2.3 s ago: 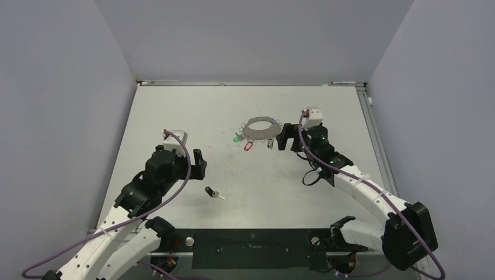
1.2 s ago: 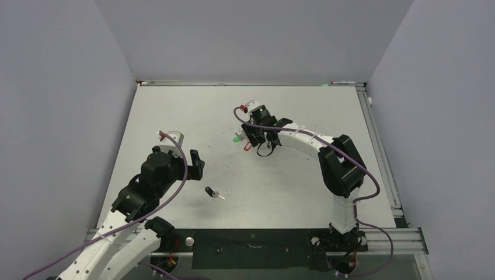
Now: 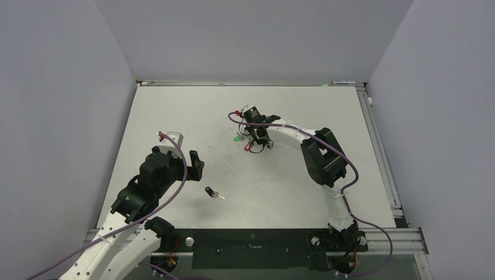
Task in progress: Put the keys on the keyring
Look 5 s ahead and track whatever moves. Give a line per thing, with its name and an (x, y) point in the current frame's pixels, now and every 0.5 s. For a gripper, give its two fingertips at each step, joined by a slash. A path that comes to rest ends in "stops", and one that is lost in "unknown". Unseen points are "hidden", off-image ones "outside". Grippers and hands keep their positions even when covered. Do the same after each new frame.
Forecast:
large metal keyring with tagged keys: (260, 130) (254, 143) (239, 149) (233, 150) (229, 157) (224, 160) (227, 153) (230, 156) (231, 160) (227, 166) (222, 172)
robot's left gripper: (178, 159)/(203, 163) (179, 159)/(203, 163) (185, 156)/(207, 163) (201, 143)/(218, 156) (219, 146)/(228, 161) (222, 147)/(228, 159) (224, 148)/(229, 155) (228, 152)/(229, 155) (228, 155)/(229, 157) (226, 160)/(226, 161) (220, 164)/(221, 166)
robot's right gripper: (263, 139)/(264, 138) (254, 150)/(256, 149) (239, 142)/(241, 142) (232, 139)/(233, 141) (230, 142)/(231, 144) (226, 151)/(227, 153) (230, 150)/(231, 152) (230, 151)/(231, 153) (229, 152)/(230, 154) (243, 139)/(249, 153) (248, 150)/(261, 141)

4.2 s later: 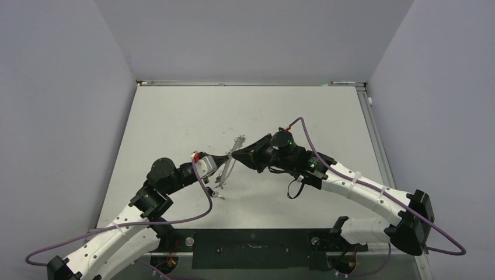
large metal keyring with tagged keys: (230, 162) (225, 169) (222, 178) (222, 189) (222, 191) (222, 191) (223, 192) stops
robot's left gripper: (228, 156)/(229, 158) (224, 161)/(224, 162) (218, 170)/(219, 171) (220, 181)/(221, 183) (221, 183)/(222, 185) (222, 184)/(222, 185) stops
robot's right gripper: (233, 153)/(234, 156) (248, 137)/(259, 143) (242, 174)/(247, 158) (233, 190)/(232, 177) (228, 189)/(226, 180) (226, 188)/(225, 179) (225, 185)/(224, 175) (225, 187)/(224, 181) (224, 189)/(222, 183) stops

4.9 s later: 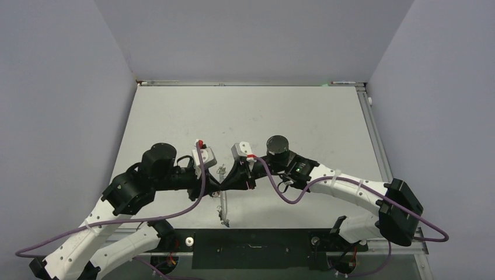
large metal keyring with tagged keys: (223, 196) (227, 193) (234, 190) (231, 191) (225, 192) stops
robot's left gripper: (219, 185)/(220, 188) (213, 173)/(219, 191) (219, 178)/(222, 189) (219, 179)/(221, 186) (220, 180)/(221, 185) (218, 175)/(221, 185) (218, 178)/(220, 183) (219, 180)/(220, 181) stops
robot's right gripper: (220, 189)/(220, 186) (224, 183)/(224, 181) (232, 177)/(232, 174) (229, 178)/(229, 176) (224, 180)/(223, 177) (223, 182)/(222, 179) (221, 184)/(220, 181) (221, 185)/(219, 179) (224, 178)/(223, 165) (227, 186)/(226, 177) (226, 187)/(224, 178)

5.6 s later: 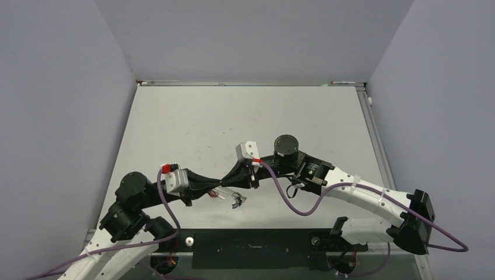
robot's left gripper: (221, 181)/(221, 183) (214, 172)/(220, 196) (213, 181)/(215, 192) (217, 179)/(218, 188) (218, 177)/(219, 191) (219, 179)/(220, 188) (220, 182)/(220, 184) (219, 178)/(220, 180) (222, 179)/(222, 180) (220, 173)/(223, 185) (215, 179)/(217, 190)
robot's right gripper: (221, 184)/(221, 181) (221, 182)/(221, 179) (228, 178)/(227, 175) (227, 178)/(226, 175) (224, 180)/(223, 177) (222, 182)/(221, 179) (220, 186)/(220, 184) (219, 189)/(217, 179) (222, 183)/(222, 177) (223, 183)/(222, 180) (227, 176)/(226, 173)

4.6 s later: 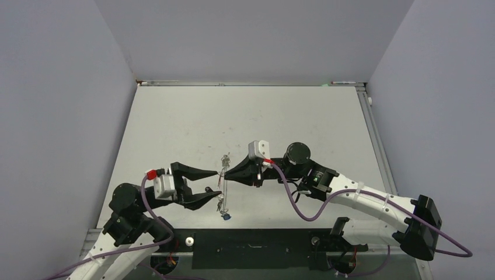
robot's left gripper: (217, 173)/(221, 190) (218, 179)/(219, 187) (221, 181)/(222, 187) (222, 181)/(222, 187) (222, 182)/(222, 184) (223, 179)/(223, 184) (223, 179)/(223, 181) (225, 178)/(225, 180) (226, 181)/(227, 183) (225, 182)/(225, 183) (221, 178)/(221, 180)
robot's right gripper: (224, 177)/(224, 174) (227, 177)/(227, 174) (227, 181)/(227, 178) (224, 183)/(224, 180) (224, 185)/(223, 182) (222, 185)/(221, 182) (221, 187)/(221, 183) (224, 191)/(222, 180) (226, 185)/(226, 178) (230, 188)/(229, 176) (227, 190)/(226, 179)

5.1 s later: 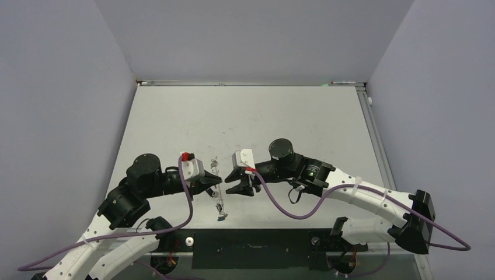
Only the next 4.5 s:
robot's left gripper: (221, 179)/(222, 180) (222, 181)/(222, 183) (223, 183)/(223, 185) (223, 184)/(223, 186) (223, 184)/(223, 186) (223, 184)/(223, 186) (219, 174)/(223, 195) (214, 183)/(217, 194) (222, 184)/(223, 189) (224, 184)/(224, 186)

